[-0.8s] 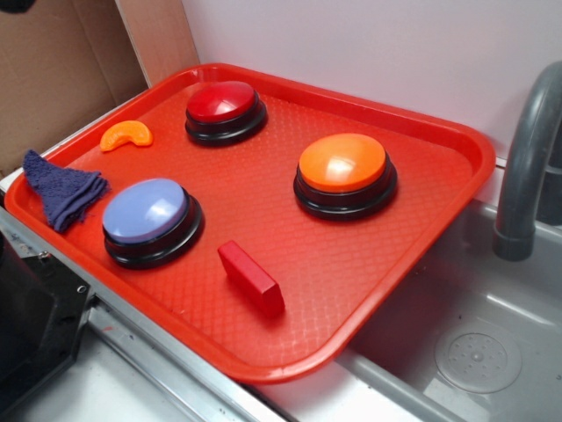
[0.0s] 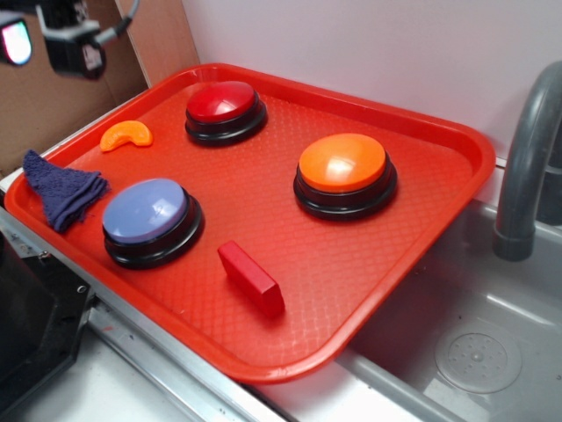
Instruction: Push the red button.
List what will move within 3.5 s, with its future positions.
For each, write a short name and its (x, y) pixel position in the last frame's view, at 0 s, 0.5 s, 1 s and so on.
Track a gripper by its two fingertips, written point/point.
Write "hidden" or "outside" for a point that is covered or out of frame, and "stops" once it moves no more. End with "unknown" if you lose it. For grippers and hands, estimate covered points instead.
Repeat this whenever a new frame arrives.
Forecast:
robot's right gripper: (30, 70)/(91, 79) (97, 72)/(155, 73) (146, 70)/(200, 74) (174, 91)/(224, 98) (175, 93)/(225, 100) (162, 73)/(214, 81) (162, 60)/(215, 67) (160, 48)/(213, 53)

